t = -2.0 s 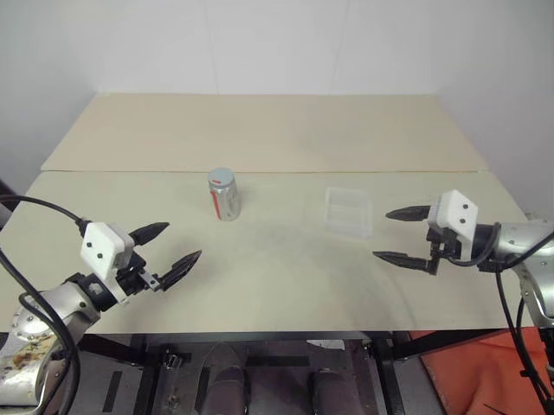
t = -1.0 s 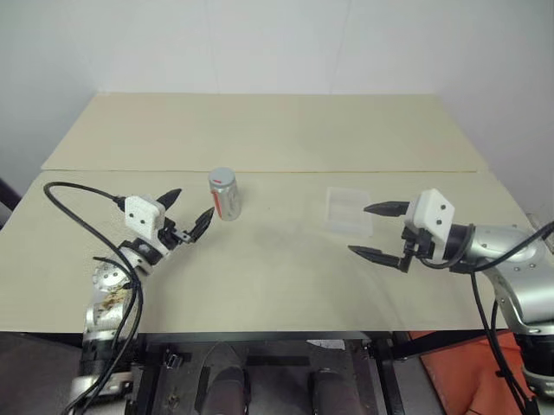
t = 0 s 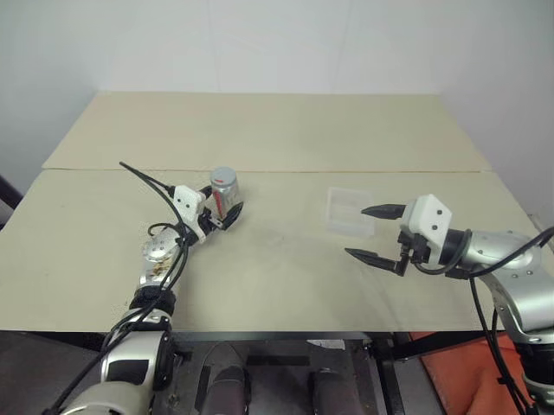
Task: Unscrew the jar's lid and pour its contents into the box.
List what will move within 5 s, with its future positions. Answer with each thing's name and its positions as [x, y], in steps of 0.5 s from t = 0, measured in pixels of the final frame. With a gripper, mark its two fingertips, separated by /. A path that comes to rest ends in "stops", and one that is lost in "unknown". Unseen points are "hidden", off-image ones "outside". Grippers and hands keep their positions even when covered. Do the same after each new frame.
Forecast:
silver can-shaped jar with red stripe: [225, 197] [225, 197] [239, 199] [271, 213] [282, 220] [283, 223] [282, 228] [281, 244] [285, 251] [289, 249] [286, 233]
gray round lid with red mark: [222, 177] [222, 177] [235, 179] [270, 193] [283, 200] [285, 206] [284, 211] [283, 228] [289, 233] [294, 230] [289, 214]
left gripper: [216, 185]/[243, 201] [218, 187]/[243, 199] [230, 190]/[250, 199] [263, 205]/[280, 219] [274, 211]/[290, 228] [276, 215]/[292, 232] [275, 219]/[292, 237] [274, 236]/[290, 257] [278, 242]/[295, 265] [282, 239]/[299, 261] [278, 224]/[295, 243]
right gripper: [361, 211]/[345, 249] [366, 208]/[348, 245] [355, 195]/[332, 229] [302, 174]/[270, 202] [289, 178]/[258, 204] [287, 190]/[264, 211] [284, 196]/[264, 218] [275, 212]/[267, 243] [270, 217]/[279, 255] [284, 204]/[295, 249] [302, 181]/[292, 224]

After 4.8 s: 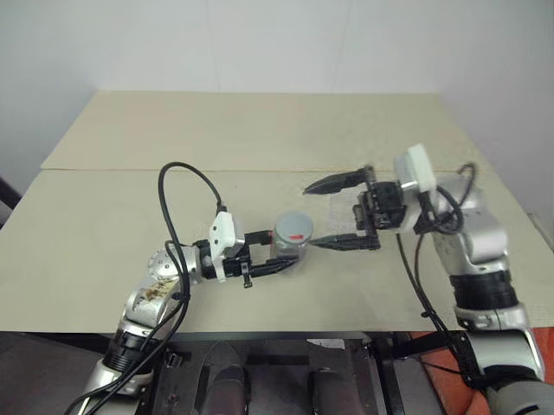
silver can-shaped jar with red stripe: [290, 246] [280, 213] [280, 209] [280, 206] [283, 216] [288, 230] [294, 236] [297, 229] [297, 220] [295, 216] [287, 215]
gray round lid with red mark: [294, 227] [282, 194] [282, 190] [281, 186] [285, 197] [291, 211] [297, 217] [300, 209] [299, 201] [297, 198] [290, 195]
left gripper: [282, 237]/[299, 258] [273, 206]/[289, 221] [272, 202]/[288, 218] [271, 199]/[287, 215] [275, 209]/[292, 226] [281, 221]/[299, 239] [287, 228]/[306, 245] [290, 221]/[310, 238] [288, 214]/[307, 230] [286, 211]/[304, 228] [279, 208]/[297, 224]
right gripper: [303, 191]/[308, 242] [300, 166]/[268, 196] [293, 168]/[264, 192] [286, 170]/[261, 188] [282, 183]/[270, 205] [277, 198]/[281, 227] [277, 200]/[289, 238] [296, 184]/[301, 233] [295, 168]/[279, 213] [290, 163]/[263, 201] [297, 167]/[269, 201]

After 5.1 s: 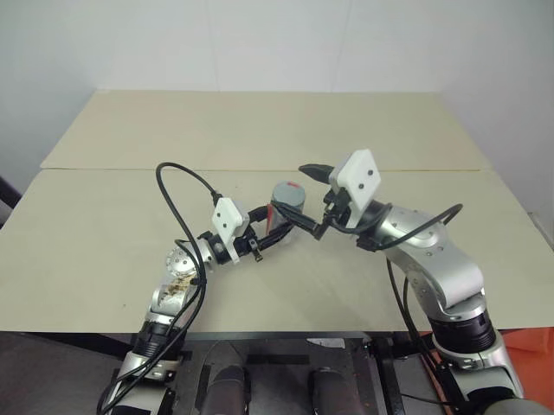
silver can-shaped jar with red stripe: [284, 214] [280, 213] [280, 207] [282, 207] [282, 208] [281, 209] [279, 209] [276, 209] stops
gray round lid with red mark: [288, 195] [290, 193] [287, 187] [287, 188] [286, 188] [282, 190] [281, 190] [278, 190] stops
left gripper: [277, 207]/[294, 223] [274, 203]/[291, 220] [273, 199]/[291, 215] [274, 200]/[293, 217] [272, 202]/[290, 219] [270, 204]/[289, 222] [269, 203]/[288, 221] [266, 202]/[286, 219] stops
right gripper: [299, 169]/[270, 201] [306, 169]/[279, 203] [311, 160]/[283, 193] [293, 163]/[266, 191] [283, 166]/[257, 196] [278, 167]/[251, 199] [283, 167]/[256, 200] [290, 169]/[264, 201] [297, 172]/[271, 203] [312, 171]/[285, 200] [289, 170]/[263, 204]

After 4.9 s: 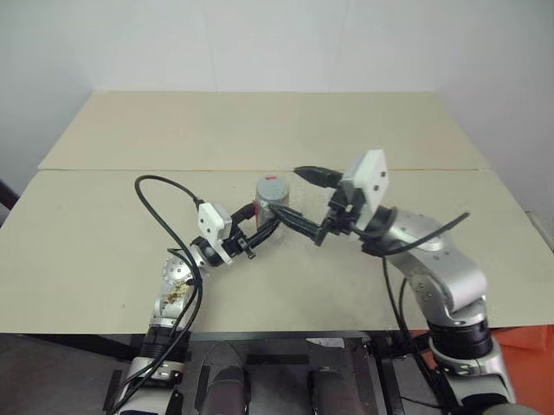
right gripper: [293, 170]/[267, 205] [274, 168]/[246, 198] [284, 169]/[256, 197] [292, 172]/[265, 201] [301, 176]/[275, 208] [282, 163]/[255, 193] [282, 163]/[255, 193] [289, 168]/[262, 197] [295, 172]/[268, 201] [302, 179]/[277, 209] [289, 174]/[262, 203]

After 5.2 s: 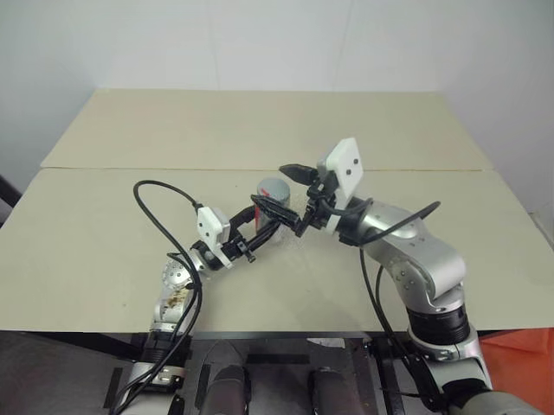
silver can-shaped jar with red stripe: [273, 212] [273, 212] [272, 213] [272, 229] [279, 239] [272, 209] [268, 209] [273, 204] [299, 197] [325, 190] [345, 181]
gray round lid with red mark: [274, 191] [274, 191] [273, 192] [273, 206] [283, 190] [383, 203] [387, 259] [383, 265] hidden hidden hidden
left gripper: [262, 203]/[282, 219] [262, 203]/[282, 219] [263, 204]/[284, 218] [263, 219]/[282, 235] [269, 230]/[289, 248] [263, 203]/[284, 218] [260, 202]/[280, 217] [267, 195]/[282, 210] [296, 188]/[309, 200] [325, 181]/[335, 189] [348, 172]/[357, 176]
right gripper: [279, 169]/[250, 196] [275, 175]/[250, 199] [274, 176]/[254, 195] [267, 189]/[256, 214] [280, 177]/[267, 192] [389, 191]/[366, 202] [391, 246]/[370, 258] [395, 236]/[363, 253] [398, 232]/[363, 249] [400, 229]/[364, 245] [403, 226]/[364, 241]

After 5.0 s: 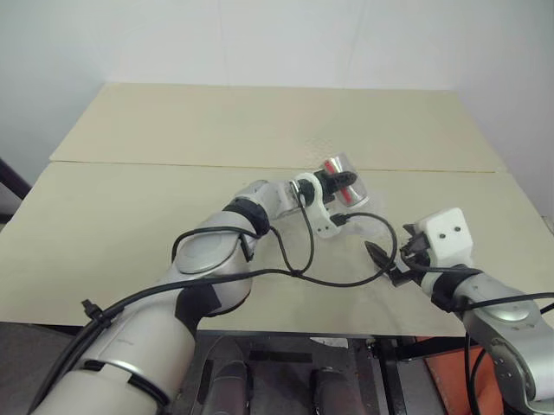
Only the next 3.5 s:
silver can-shaped jar with red stripe: [345, 181] [307, 179] [268, 176] [253, 187] [252, 200] stops
left gripper: [348, 172]/[357, 176] [304, 172]/[319, 177] [259, 172]/[280, 177] [242, 181]/[265, 187] [239, 194]/[268, 203] [224, 204]/[257, 218] [204, 219]/[235, 243] [182, 230]/[215, 260]
right gripper: [403, 226]/[364, 241] [394, 225]/[358, 242] [384, 225]/[352, 243] [381, 225]/[350, 244] [380, 226]/[349, 246] [377, 226]/[348, 248] [390, 218]/[370, 249] [397, 220]/[386, 257]

